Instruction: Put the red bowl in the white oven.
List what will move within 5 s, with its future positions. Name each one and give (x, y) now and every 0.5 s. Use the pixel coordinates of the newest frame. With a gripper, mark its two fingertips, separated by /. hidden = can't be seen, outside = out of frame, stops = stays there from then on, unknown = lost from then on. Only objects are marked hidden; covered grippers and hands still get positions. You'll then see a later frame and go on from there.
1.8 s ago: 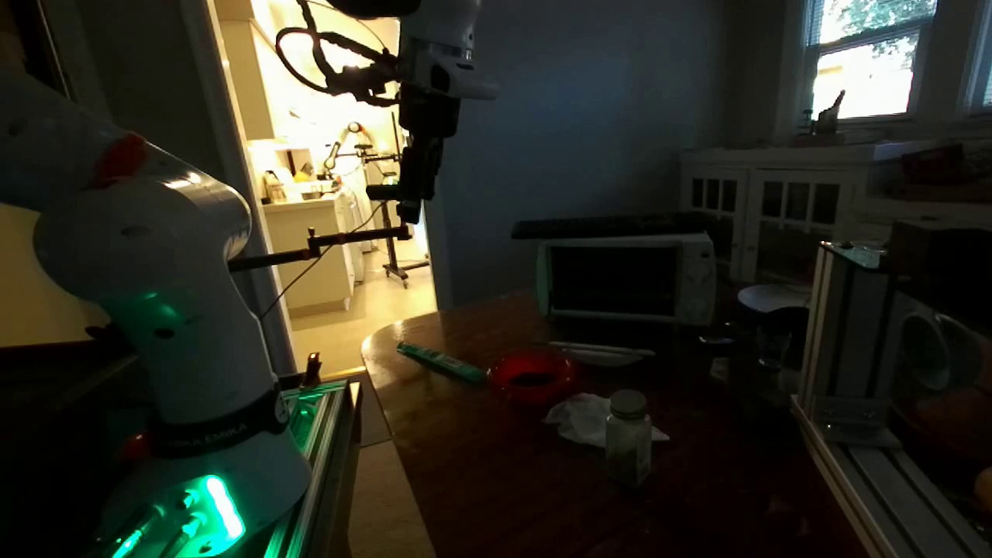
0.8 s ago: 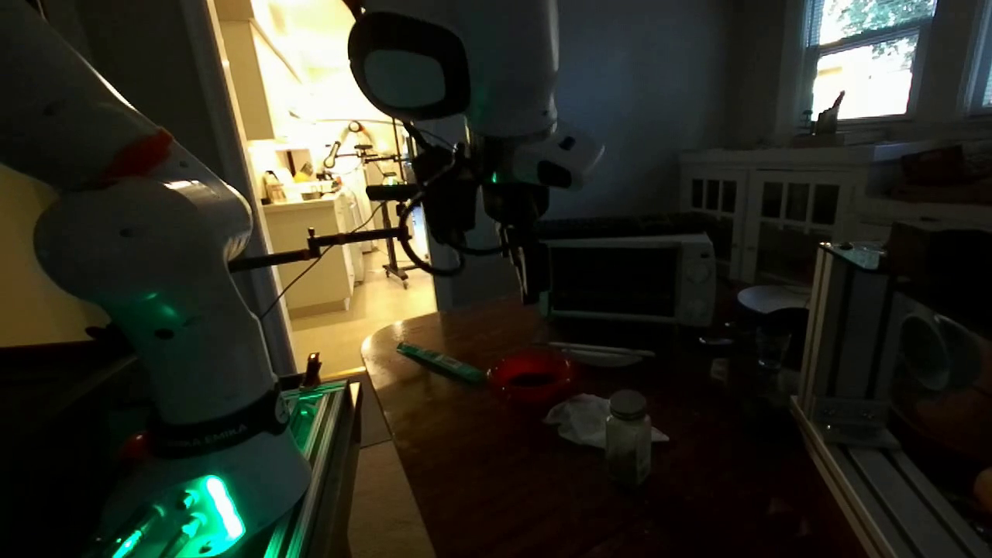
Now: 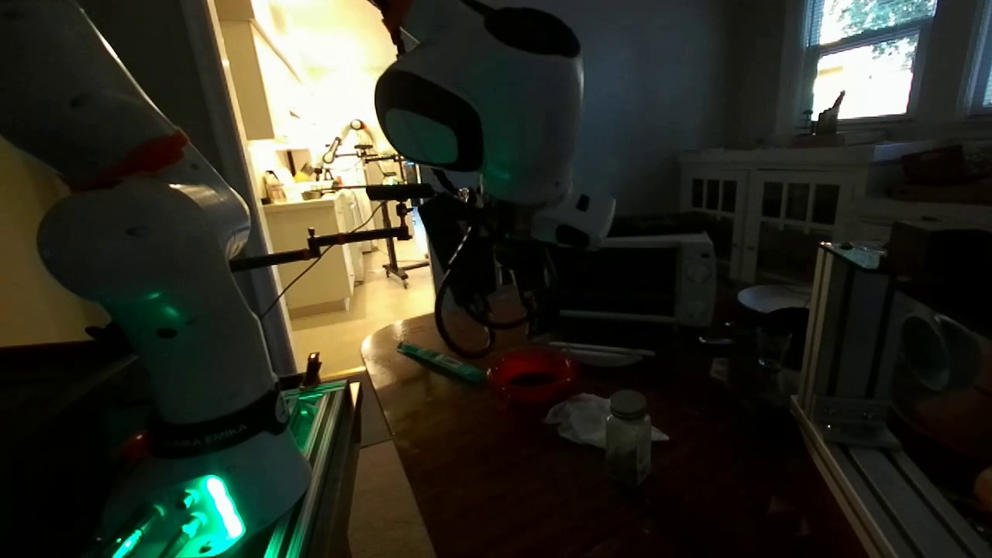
gripper: (533, 333)/(507, 286) (529, 367)/(504, 317) (529, 395)/(506, 342) (539, 389)/(517, 337) (542, 408)/(524, 353) (545, 410)/(531, 363) (550, 407)/(539, 365) (553, 396)/(545, 366) (550, 385)/(544, 357) (548, 371)/(545, 360) (542, 364)/(542, 363)

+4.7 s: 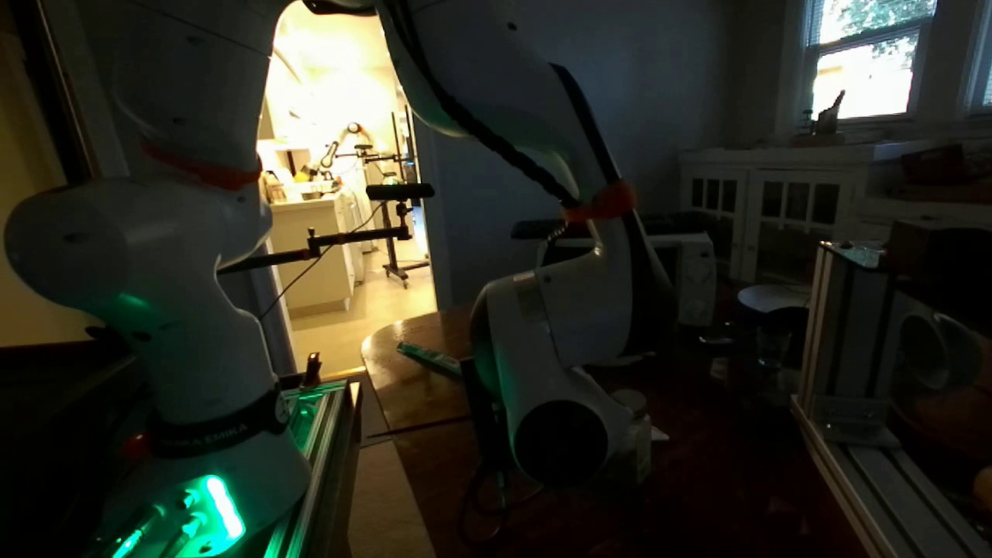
gripper: (545, 366)/(544, 364) (537, 358)/(537, 357) (541, 336)/(541, 335) (577, 296)/(577, 295) (589, 271)/(589, 270) (584, 261)/(584, 260) (587, 270)/(586, 269) (592, 266)/(592, 265) (600, 262)/(600, 261) stops

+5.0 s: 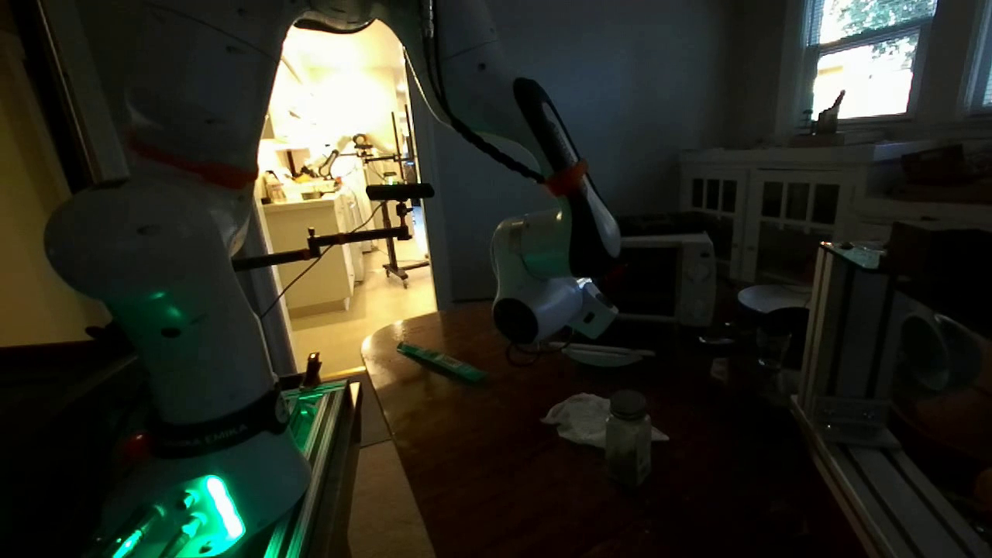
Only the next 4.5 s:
gripper: (604, 266)/(604, 265) (607, 267)/(606, 266) (606, 270)/(606, 269) (606, 273)/(606, 268) (606, 286)/(604, 258) (606, 300)/(603, 261) (616, 302)/(611, 260) (609, 282)/(594, 244) (588, 267)/(563, 238) (580, 265)/(548, 246)

